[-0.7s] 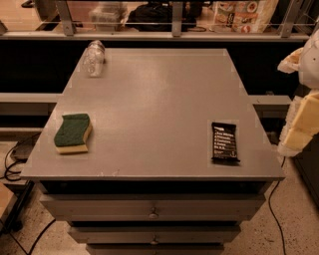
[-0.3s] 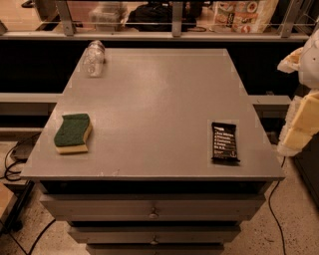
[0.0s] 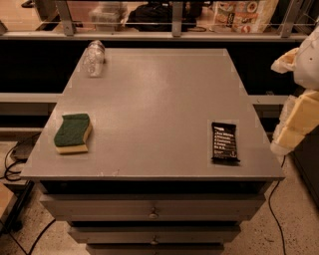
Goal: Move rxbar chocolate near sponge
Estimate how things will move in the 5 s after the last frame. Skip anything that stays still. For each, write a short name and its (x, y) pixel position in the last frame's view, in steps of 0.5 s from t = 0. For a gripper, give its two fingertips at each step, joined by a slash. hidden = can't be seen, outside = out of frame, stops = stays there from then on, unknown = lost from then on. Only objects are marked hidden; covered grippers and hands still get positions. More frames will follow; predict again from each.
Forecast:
black RXBAR chocolate bar: (225, 142) (225, 142) (225, 142) (225, 142) (225, 142) (225, 142) (225, 142) (223, 139) (221, 133) (213, 115) (190, 120)
robot gripper with yellow fingers: (277, 149)/(274, 67) (251, 149)/(253, 74) (236, 152)/(243, 84) (228, 157)/(237, 96) (223, 164)/(232, 108) (222, 164)/(230, 115) (220, 164)/(228, 122) (219, 154)/(223, 127) (217, 148)/(221, 121) (209, 132)/(213, 102) (187, 136)/(190, 107)

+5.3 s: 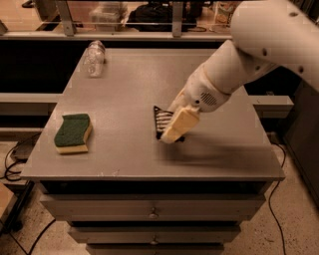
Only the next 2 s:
black RXBAR chocolate bar: (168, 125) (134, 131) (110, 134) (101, 133) (98, 135)
robot gripper with yellow fingers: (166, 140)/(169, 112) (132, 146)/(135, 119) (107, 149)/(112, 123) (97, 149)/(104, 117) (93, 155)/(105, 107)

